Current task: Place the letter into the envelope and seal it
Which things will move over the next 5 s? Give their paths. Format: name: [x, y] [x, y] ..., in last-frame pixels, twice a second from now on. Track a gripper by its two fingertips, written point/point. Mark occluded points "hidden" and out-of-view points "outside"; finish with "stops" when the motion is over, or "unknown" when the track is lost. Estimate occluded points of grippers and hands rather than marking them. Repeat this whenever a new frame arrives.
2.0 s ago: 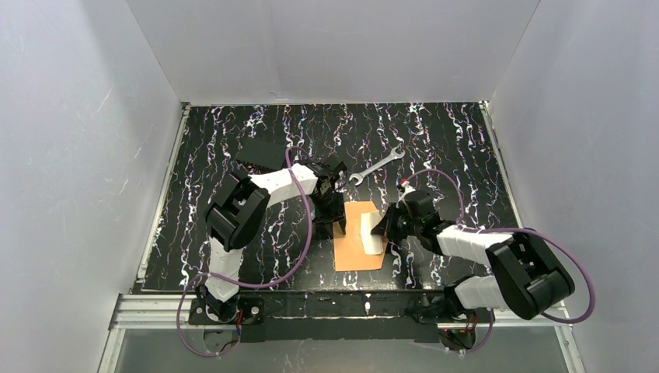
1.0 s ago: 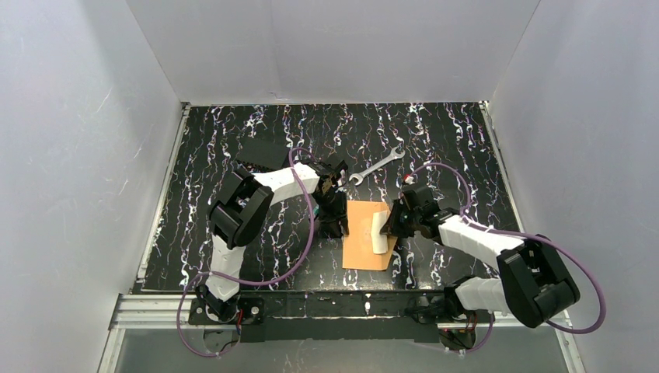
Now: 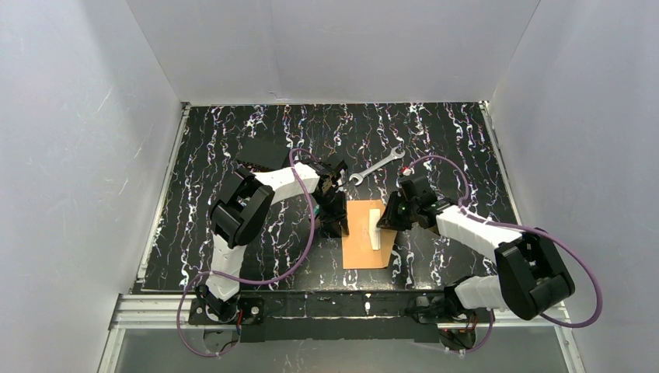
orange envelope: [368, 234] [369, 234] [368, 232] [367, 231] [365, 231] [364, 231] [364, 231] [364, 231] [364, 231] [359, 228] [345, 219]
folded cream letter: [374, 230] [373, 228] [371, 225] [369, 223] [369, 223] [369, 223] [369, 223] [369, 223] [369, 223] [363, 219] [349, 211]
green and white glue stick: [317, 209] [317, 209] [317, 209] [317, 209] [317, 209] [316, 209] [309, 207] [310, 202] [317, 195] [325, 177] [322, 175]
small white glue cap: hidden hidden hidden hidden hidden [323, 202] hidden hidden hidden [326, 171] [323, 169]
robot's left gripper: [344, 235]/[348, 234] [344, 235]/[349, 234] [344, 235]/[350, 233] [343, 235]/[350, 233] [337, 231]/[351, 229] [309, 201]/[330, 201] [307, 208]/[321, 211] [310, 208]/[314, 209] [318, 203]/[321, 204] [319, 184]/[323, 185] [316, 187]/[319, 188]
robot's right gripper: [378, 224]/[381, 225] [377, 228]/[383, 229] [372, 224]/[375, 225] [369, 221]/[371, 222] [367, 209]/[374, 211] [375, 197]/[389, 199] [376, 199]/[389, 201] [380, 199]/[394, 201] [383, 213]/[399, 216] [375, 219]/[377, 219] [356, 204]/[367, 209]

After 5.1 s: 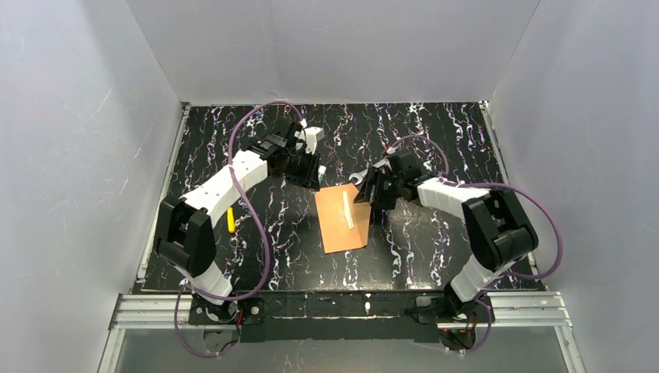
green and white glue stick: [321, 174] [330, 168] [329, 171] [328, 173] [327, 173] hidden [324, 176] [328, 164] [329, 166] [328, 162] [328, 142]
small white glue cap: [322, 169] [333, 162] [333, 165] hidden hidden hidden hidden hidden hidden hidden [402, 195]
robot's left gripper: [317, 188]/[320, 189] [326, 181]/[328, 182] [326, 182]/[328, 184] [325, 184]/[327, 186] [324, 181]/[329, 186] [330, 180]/[332, 181] [324, 190]/[326, 191] [333, 173]/[335, 174] [335, 175]/[337, 175] [334, 172]/[336, 172] [336, 145]/[338, 144]
robot's right gripper: [355, 199]/[371, 205] [338, 174]/[351, 176] [331, 162]/[340, 163] [329, 169]/[334, 170] [328, 166]/[331, 168] [328, 163]/[331, 164] [364, 140]/[368, 142] [400, 198]/[406, 198] [398, 196]/[408, 196] [396, 199]/[414, 201] [362, 156]/[380, 155]

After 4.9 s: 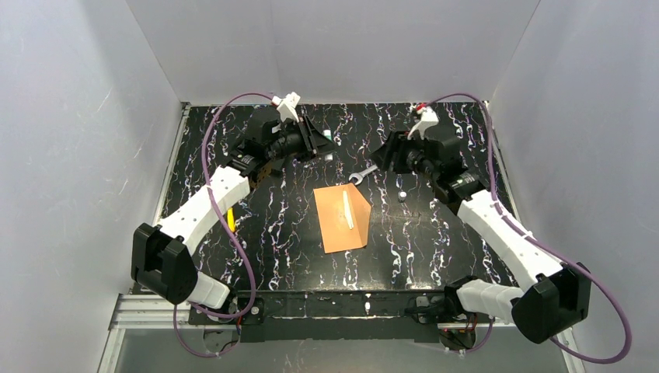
green and white glue stick: [327, 144] [328, 130] [328, 123] [330, 122] [332, 129] [328, 128] [325, 128] [316, 119] [309, 113] [309, 114] [317, 118]
robot's left gripper: [336, 148]/[338, 146] [337, 128]/[339, 126] [338, 126]/[339, 124] [339, 126]/[341, 124] [331, 128]/[333, 126] [336, 135]/[337, 134] [334, 136]/[334, 137] [327, 116]/[328, 115] [317, 112]/[318, 111] [317, 115]/[318, 113] [328, 123]/[328, 124]
robot's right gripper: [369, 155]/[387, 155] [324, 149]/[340, 146] [324, 141]/[332, 141] [326, 135]/[329, 136] [328, 145]/[332, 145] [324, 147]/[327, 146] [318, 152]/[317, 149] [318, 139]/[329, 132] [308, 137]/[322, 133] [312, 131]/[313, 131] [316, 140]/[317, 139]

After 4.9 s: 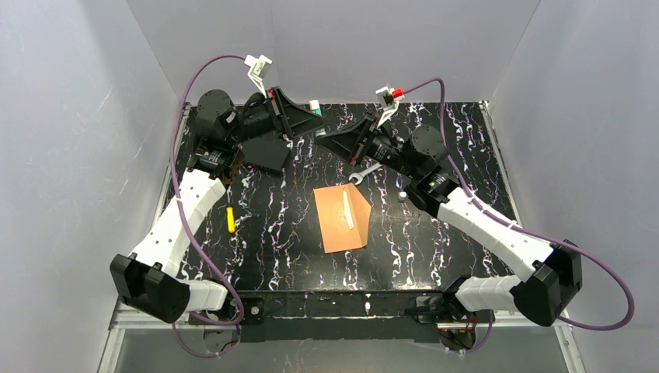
green and white glue stick: [317, 117] [317, 121] [319, 112] [309, 107] [304, 104] [305, 109] [307, 117] [306, 116] [306, 118] [312, 127] [304, 111]
robot's left gripper: [328, 122]/[328, 122] [328, 125]/[327, 127] [330, 116]/[328, 117] [317, 104]/[317, 104] [313, 104]/[314, 103] [313, 105]/[314, 104] [315, 122]/[317, 120] [314, 119]/[316, 117] [315, 121]/[316, 119] [321, 134]/[321, 136] [311, 109]/[312, 108]
robot's right gripper: [317, 138]/[317, 138] [313, 144]/[313, 143] [306, 149]/[304, 142] [309, 126]/[321, 116] [304, 117]/[313, 113] [304, 119]/[309, 117] [305, 136]/[319, 127] [297, 135]/[310, 132] [304, 134]/[307, 133] [314, 148]/[314, 145] [321, 128]/[335, 111]

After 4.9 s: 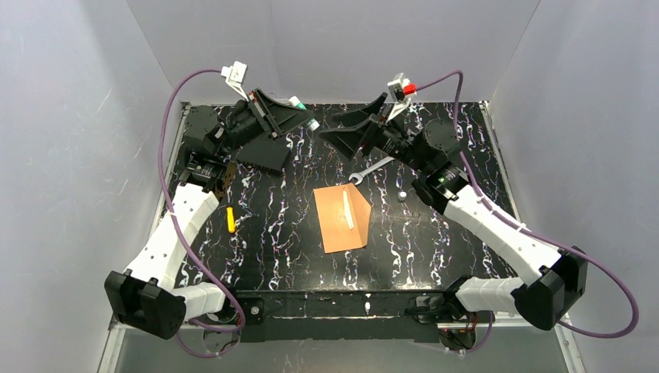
green and white glue stick: [305, 112] [301, 104] [301, 102] [302, 102] [303, 103] [309, 114] [313, 123] [319, 131] [316, 125] [320, 120] [322, 117]
robot's left gripper: [312, 113]/[313, 112] [308, 102]/[308, 99] [308, 101]/[308, 98] [310, 102]/[310, 99] [310, 103]/[310, 99] [313, 113]/[311, 99] [315, 118]/[314, 109] [316, 125]/[315, 121] [314, 121]/[312, 116] [318, 116]/[316, 111] [320, 116]/[318, 110]
robot's right gripper: [321, 131]/[332, 116] [310, 121]/[323, 107] [309, 113]/[318, 101] [304, 114]/[313, 103] [305, 110]/[310, 103] [310, 121]/[315, 114] [316, 129]/[320, 123] [318, 138]/[326, 126] [307, 133]/[320, 113] [308, 124]/[316, 111] [309, 119]/[314, 111]

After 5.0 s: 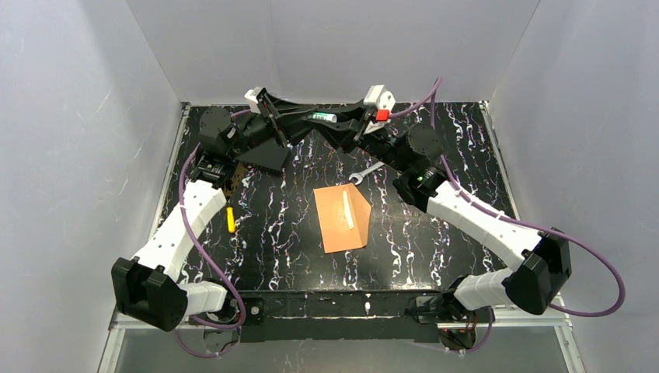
robot's left gripper: [321, 118]/[317, 108] [320, 153]/[321, 135] [316, 205]/[320, 200] [326, 200]/[327, 198] [329, 204]/[329, 203] [327, 204]/[328, 204] [326, 202]/[326, 202] [326, 199]/[326, 199] stops
robot's right gripper: [309, 119]/[314, 111] [331, 119]/[338, 115] [346, 207]/[352, 204] [341, 211]/[347, 209] [338, 216]/[345, 213] [337, 215]/[344, 212] [333, 208]/[339, 206] [332, 221]/[339, 219] [333, 218]/[339, 215] [336, 203]/[343, 202] [332, 211]/[339, 209]

